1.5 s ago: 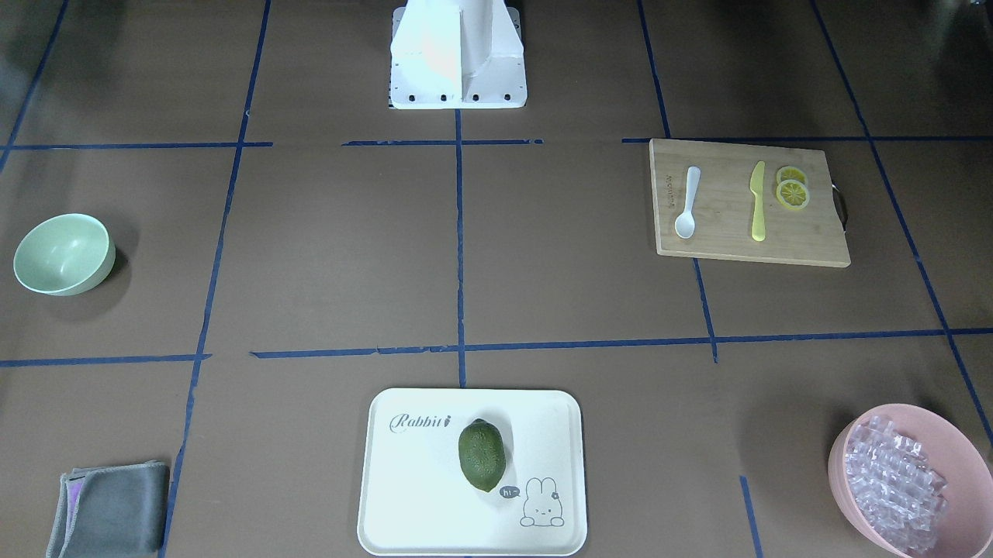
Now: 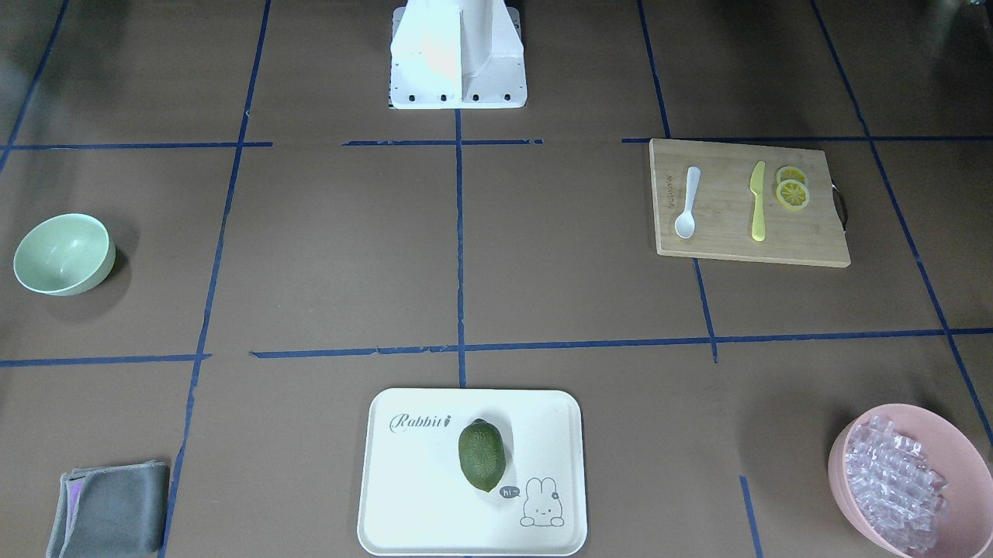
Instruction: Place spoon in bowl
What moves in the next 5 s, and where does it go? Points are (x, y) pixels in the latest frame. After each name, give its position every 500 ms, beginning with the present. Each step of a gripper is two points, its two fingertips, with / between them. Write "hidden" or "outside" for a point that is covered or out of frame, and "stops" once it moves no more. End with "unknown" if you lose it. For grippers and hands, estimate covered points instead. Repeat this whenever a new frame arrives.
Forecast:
mint green bowl: (64, 254) (64, 254) (64, 254) (66, 254) (77, 252) (143, 244) (265, 232) (400, 225) (443, 227) (457, 233) (459, 235)
robot's left gripper: outside outside outside outside outside outside outside/(991, 159) outside/(983, 161) outside/(981, 161) outside/(980, 161) (985, 179)/(929, 164)
robot's right gripper: outside outside (28, 242)/outside (51, 264)/(1, 272) (47, 264)/(30, 267) (94, 255)/(92, 255) (256, 237)/(254, 238) (384, 229)/(382, 229) (422, 232)/(420, 232) (425, 235)/(422, 235) (426, 231)/(394, 230)

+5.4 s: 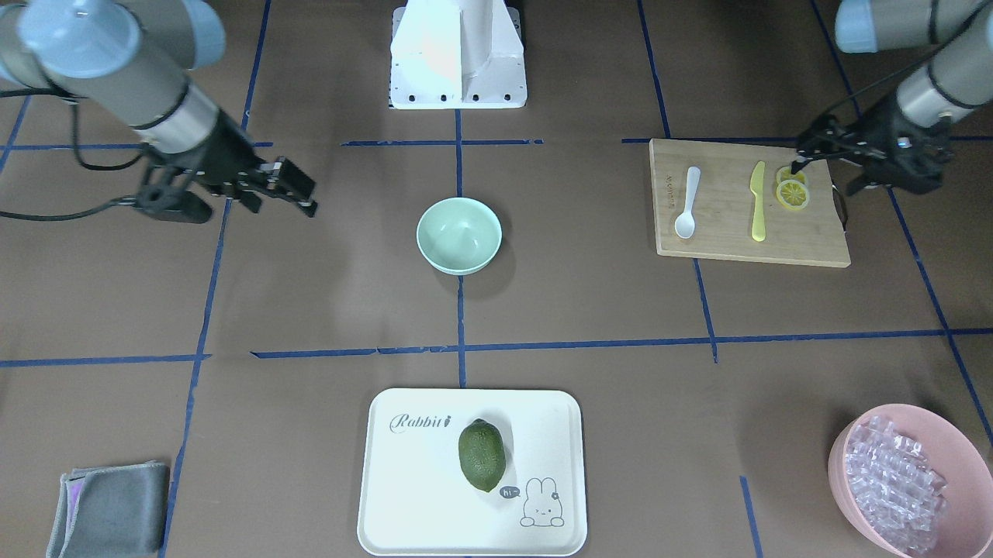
white plastic spoon: (687, 205) (687, 205) (687, 205) (688, 205) (689, 205) (685, 203) (632, 204) (557, 205) (492, 209) (471, 221) (455, 230)
robot's left gripper: (851, 191)/(799, 172) (741, 204)/(691, 187) (719, 207)/(675, 192) (710, 208)/(670, 195) (696, 211)/(673, 203) (687, 207)/(679, 204) (680, 201)/(672, 198) (593, 190)/(585, 187) (486, 206)/(478, 203) (455, 209)/(446, 207) (468, 216)/(429, 207)
robot's right gripper: (317, 212)/(265, 209) (165, 219)/(109, 221) (132, 218)/(75, 222) (130, 220)/(73, 223) (129, 220)/(71, 223) (129, 219)/(71, 222) (128, 220)/(70, 222) (119, 219)/(61, 220) (106, 218)/(49, 219) stops

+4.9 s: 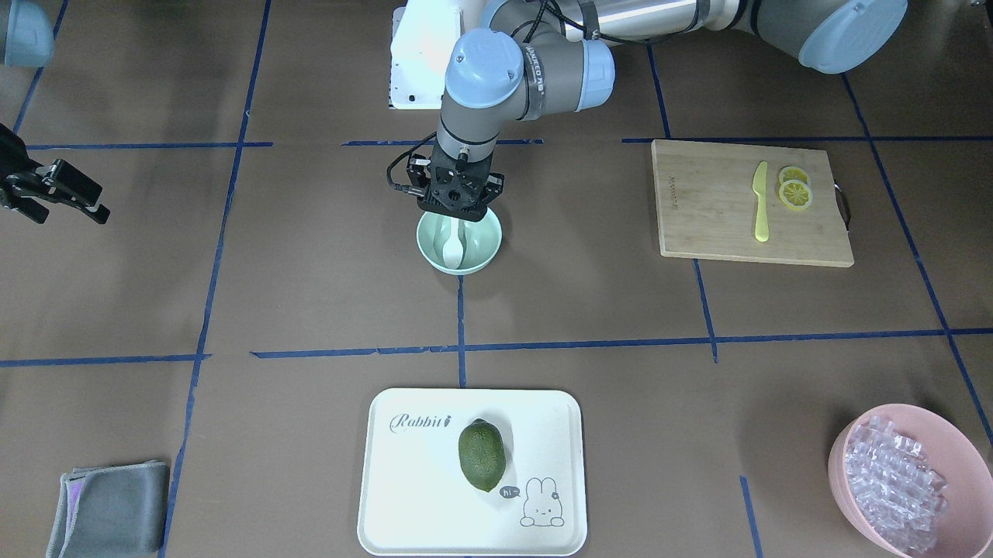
robot's left gripper: (460, 213)/(433, 207) (526, 224)/(478, 215) (690, 222)/(642, 207) (908, 209)/(855, 190) outside/(989, 172) outside outside outside stops
robot's right gripper: (105, 218)/(47, 218) (93, 219)/(35, 219) (19, 218)/outside outside outside outside outside outside outside outside outside

